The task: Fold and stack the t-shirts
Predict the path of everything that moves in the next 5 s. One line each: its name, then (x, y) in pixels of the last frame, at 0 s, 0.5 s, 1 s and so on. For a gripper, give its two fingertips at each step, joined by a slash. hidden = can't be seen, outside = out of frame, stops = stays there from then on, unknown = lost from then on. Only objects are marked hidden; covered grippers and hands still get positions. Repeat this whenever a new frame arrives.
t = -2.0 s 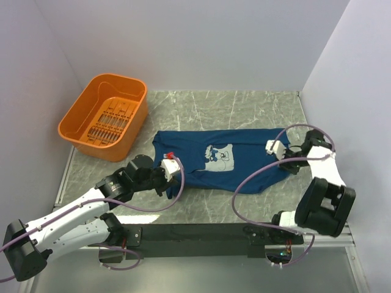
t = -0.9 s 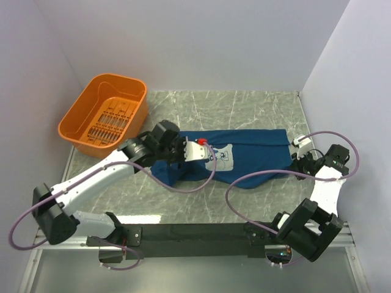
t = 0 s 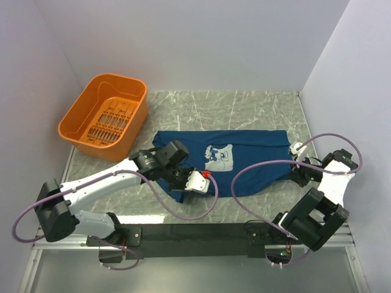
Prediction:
blue printed t-shirt: (219, 163) (217, 165) (216, 166) (216, 167) (216, 167) (216, 167) (216, 166) (217, 163) (220, 159) (221, 154) (221, 153)
robot's left gripper: (191, 190)/(191, 190) (197, 203)/(197, 205) (197, 187)/(197, 205) (197, 220)/(202, 236) (192, 227)/(199, 237) (188, 229)/(193, 236) (189, 229)/(189, 229) (185, 191)/(185, 191) (172, 160)/(172, 160) (172, 136)/(172, 136) (173, 131)/(173, 131)
robot's right gripper: (286, 175)/(286, 175) (283, 178)/(283, 178) (273, 182)/(273, 182) (273, 181)/(273, 181) (273, 181)/(273, 181) (273, 181)/(273, 181) (276, 179)/(276, 179) (282, 172)/(282, 172) (290, 171)/(290, 171) (289, 168)/(289, 168) (290, 167)/(290, 167)

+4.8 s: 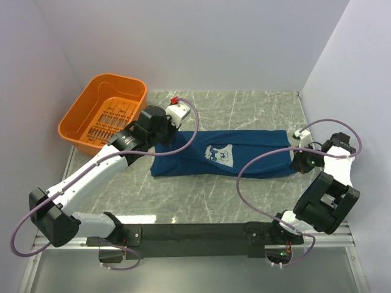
blue printed t-shirt: (221, 153) (221, 154) (222, 165) (222, 159) (222, 158) (221, 156) stops
robot's left gripper: (174, 131)/(174, 131) (171, 143)/(171, 143) (172, 177)/(172, 177) (175, 154)/(175, 154) (173, 135)/(173, 135) (176, 128)/(176, 128) (175, 123)/(175, 123) (173, 122)/(173, 122) (179, 115)/(179, 115) (186, 120)/(186, 120) (187, 124)/(187, 124)
robot's right gripper: (290, 166)/(290, 166) (291, 171)/(291, 171) (291, 187)/(291, 187) (288, 176)/(288, 176) (286, 173)/(286, 173) (285, 168)/(285, 168) (285, 164)/(285, 164) (284, 161)/(284, 161) stops

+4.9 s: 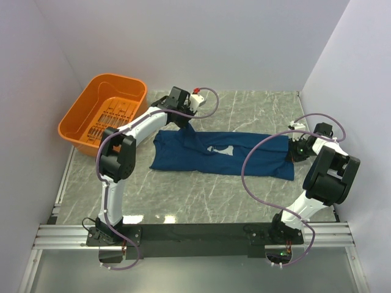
blue printed t-shirt: (221, 153) (221, 154) (222, 156) (222, 160) (221, 162) (221, 159) (221, 158) stops
robot's left gripper: (187, 124)/(187, 124) (181, 129)/(181, 129) (176, 158)/(176, 158) (171, 172)/(171, 172) (179, 164)/(179, 164) (184, 141)/(184, 141) (190, 136)/(190, 136) (188, 129)/(188, 129) (186, 136)/(186, 136) stops
robot's right gripper: (286, 159)/(286, 159) (285, 160)/(285, 160) (291, 170)/(291, 170) (286, 182)/(286, 182) (284, 178)/(284, 178) (286, 169)/(286, 169) (287, 169)/(287, 169) (288, 168)/(288, 168) (287, 164)/(287, 164) (288, 165)/(288, 165) (291, 167)/(291, 167)

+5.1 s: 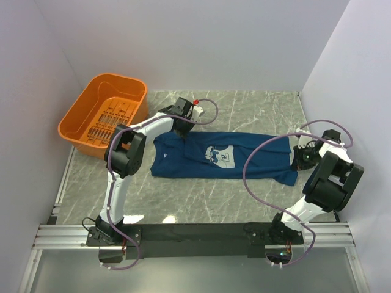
robot's left gripper: (185, 136)/(185, 136) (185, 136)/(185, 136) (184, 136)/(184, 136) (183, 121)/(189, 125) (165, 118)/(179, 122) (128, 155)/(147, 151) (127, 158)/(145, 154) (128, 158)/(146, 154) (129, 158)/(147, 155) (146, 168)/(159, 163) (154, 179)/(161, 171)
robot's right gripper: (292, 168)/(292, 168) (287, 162)/(287, 162) (291, 164)/(291, 164) (288, 162)/(297, 161) (247, 155)/(252, 149) (190, 153)/(194, 145) (187, 156)/(189, 152) (192, 149)/(192, 149) (214, 133)/(221, 129) (232, 135)/(238, 129) (251, 144)/(258, 138)

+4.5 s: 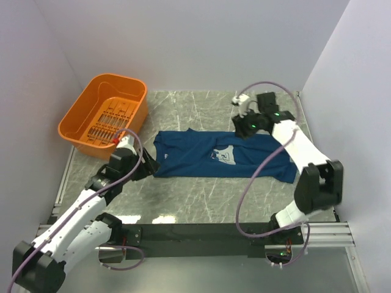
blue printed t-shirt: (222, 154) (222, 154) (222, 155) (221, 154) (221, 154) (221, 154) (226, 152) (229, 151) (230, 151) (232, 149) (234, 148)
robot's left gripper: (147, 170)/(159, 165) (154, 179)/(161, 171) (155, 172)/(157, 171) (147, 159)/(159, 151) (141, 153)/(156, 146) (136, 160)/(152, 154) (139, 164)/(155, 159) (147, 164)/(162, 160) (160, 163)/(173, 158) (170, 158)/(180, 151) (172, 150)/(176, 147)
robot's right gripper: (235, 136)/(241, 130) (251, 144)/(258, 138) (258, 148)/(265, 142) (251, 153)/(256, 146) (191, 132)/(191, 132) (185, 142)/(185, 142) (191, 133)/(191, 133) (214, 123)/(214, 123) (226, 117)/(229, 117) (233, 124)/(239, 120) (242, 133)/(248, 129)

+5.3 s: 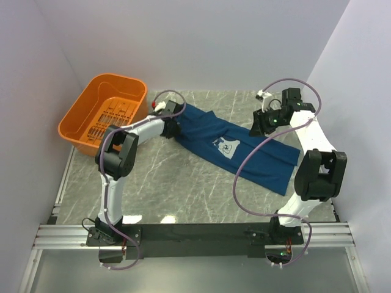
blue printed t-shirt: (235, 147) (231, 144) (230, 144) (229, 144) (229, 144) (234, 147) (239, 150) (240, 151) (240, 151) (231, 155) (224, 159)
robot's left gripper: (173, 135)/(176, 134) (168, 118)/(177, 114) (164, 120)/(175, 117) (153, 137)/(167, 136) (160, 157)/(171, 155) (175, 168)/(185, 166) (221, 185)/(230, 183) (234, 182)/(242, 178) (239, 179)/(241, 178) (225, 181)/(225, 181) (190, 180)/(191, 180)
robot's right gripper: (249, 135)/(254, 132) (249, 137)/(254, 135) (256, 143)/(262, 141) (268, 145)/(275, 142) (272, 148)/(276, 146) (280, 151)/(280, 151) (287, 164)/(292, 164) (285, 160)/(290, 159) (285, 160)/(290, 159) (285, 161)/(290, 160) (273, 168)/(277, 166)

